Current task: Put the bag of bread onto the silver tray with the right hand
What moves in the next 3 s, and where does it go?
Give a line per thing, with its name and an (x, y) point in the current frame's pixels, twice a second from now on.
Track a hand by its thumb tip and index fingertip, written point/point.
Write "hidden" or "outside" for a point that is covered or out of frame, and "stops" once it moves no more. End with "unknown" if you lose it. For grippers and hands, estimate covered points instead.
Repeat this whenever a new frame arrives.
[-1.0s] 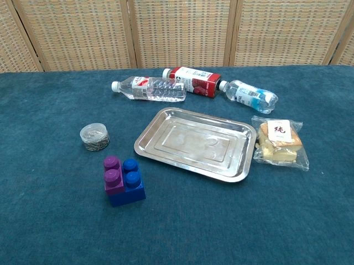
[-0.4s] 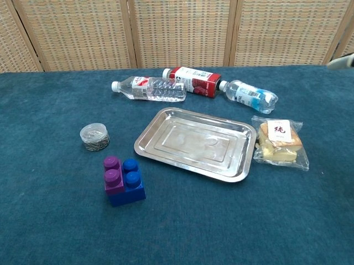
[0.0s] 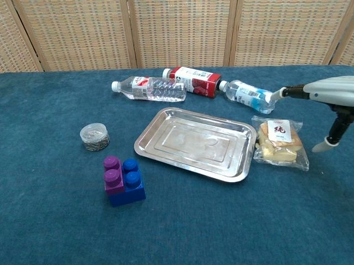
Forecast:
bread in clear plastic bag: (280, 142) (279, 146) (249, 99) (197, 107) (185, 136) stops
five-fingered robot hand: (314, 150)/(272, 99) (291, 158)/(263, 125) (259, 107)/(236, 76) (206, 109)/(187, 79) (205, 116)/(185, 80) (244, 81)/(210, 22) outside

